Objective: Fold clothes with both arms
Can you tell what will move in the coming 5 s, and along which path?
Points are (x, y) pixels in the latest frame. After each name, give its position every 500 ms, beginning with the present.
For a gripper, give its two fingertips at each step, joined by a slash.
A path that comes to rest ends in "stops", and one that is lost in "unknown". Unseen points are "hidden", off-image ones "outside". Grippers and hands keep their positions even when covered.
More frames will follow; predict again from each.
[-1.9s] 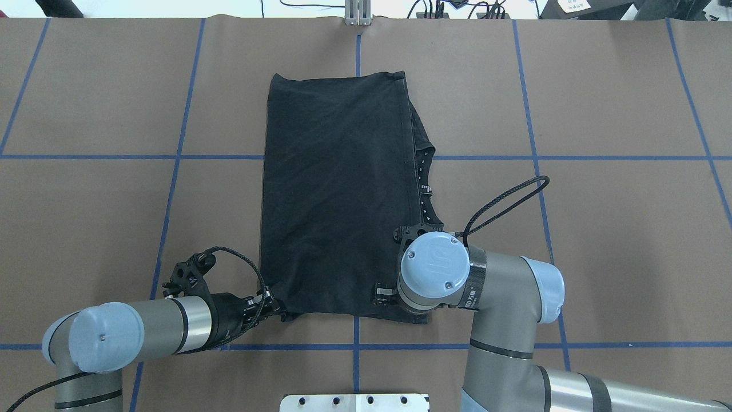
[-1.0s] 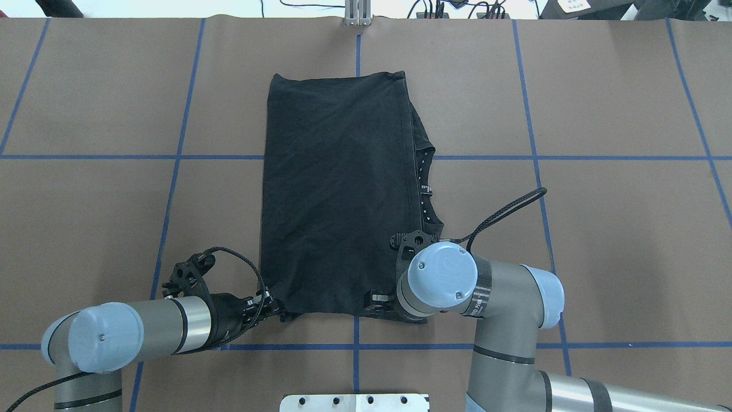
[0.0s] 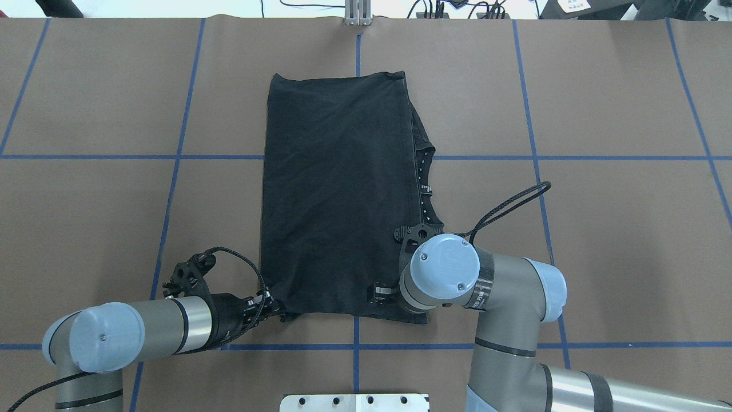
black T-shirt: (345, 196) (345, 196) (345, 196) (345, 196) (345, 196) (346, 208) (346, 243) (345, 257) (346, 245) (350, 211) (347, 190)
robot's left gripper: (283, 307)/(284, 306) (283, 307)/(284, 306) (282, 307)/(283, 306) (282, 307)/(283, 307) (283, 306)/(284, 306) (283, 312)/(284, 311) (280, 364)/(281, 364) (286, 384)/(287, 383) (284, 308)/(285, 307) (287, 198)/(288, 198) (278, 132)/(279, 131)
robot's right gripper: (382, 301)/(425, 303) (384, 301)/(422, 304) (389, 302)/(411, 304) (398, 301)/(399, 301) (398, 299)/(399, 299) (409, 315)/(410, 315) (410, 358)/(411, 358) (411, 373)/(412, 373) (407, 312)/(408, 313) (399, 223)/(400, 224) (390, 154)/(391, 154)

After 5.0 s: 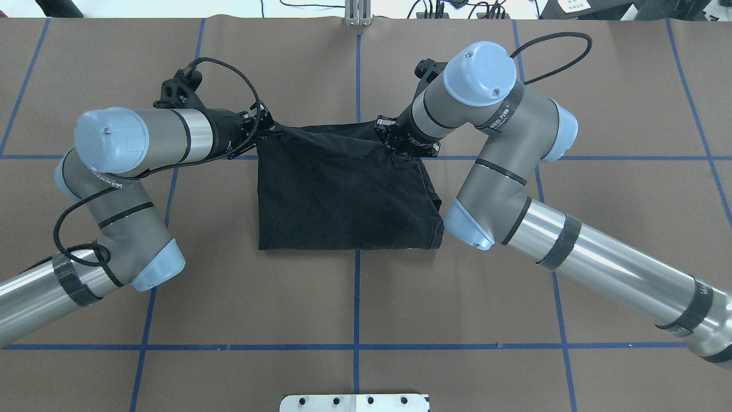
black T-shirt: (347, 190) (343, 183) (348, 174) (354, 167) stops
robot's left gripper: (278, 131)/(279, 130) (278, 120)/(279, 119) (284, 112)/(285, 111) (280, 115)/(289, 105) (264, 119)/(289, 90) (192, 110)/(221, 88) (68, 89)/(106, 83) outside/(34, 90) outside outside outside
robot's right gripper: (390, 153)/(391, 154) (389, 130)/(389, 130) (395, 108)/(396, 108) (389, 102)/(402, 109) (381, 93)/(418, 110) (437, 91)/(477, 99) (534, 88)/(579, 89) (618, 99)/(663, 95) (682, 132)/(727, 126) outside outside

